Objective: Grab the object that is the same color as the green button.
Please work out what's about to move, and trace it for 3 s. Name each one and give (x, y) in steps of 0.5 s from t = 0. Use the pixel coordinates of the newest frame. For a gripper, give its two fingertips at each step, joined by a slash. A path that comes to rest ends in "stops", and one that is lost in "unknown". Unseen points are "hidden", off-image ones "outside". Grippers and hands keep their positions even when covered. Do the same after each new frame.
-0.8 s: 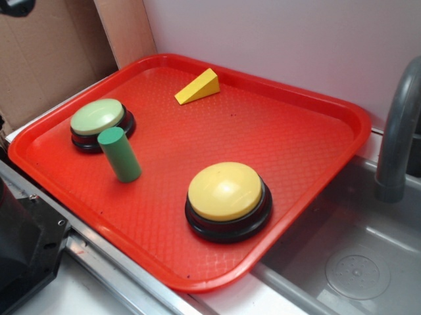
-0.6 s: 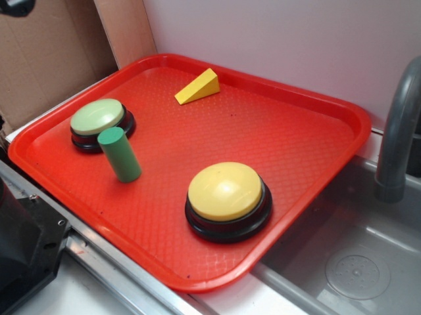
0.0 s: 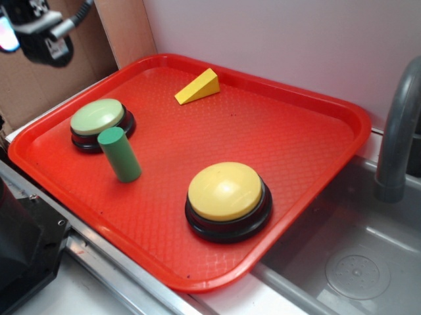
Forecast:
green cylinder: (120, 155) (120, 155) (120, 155) (120, 155) (120, 155) (128, 104) (134, 73)
robot's right gripper: (18, 50)/(59, 60) (47, 114)/(96, 116) (73, 149)/(122, 151) (95, 156)/(142, 159) (109, 159)/(150, 163) (123, 136)/(156, 140) (131, 55)/(162, 60)

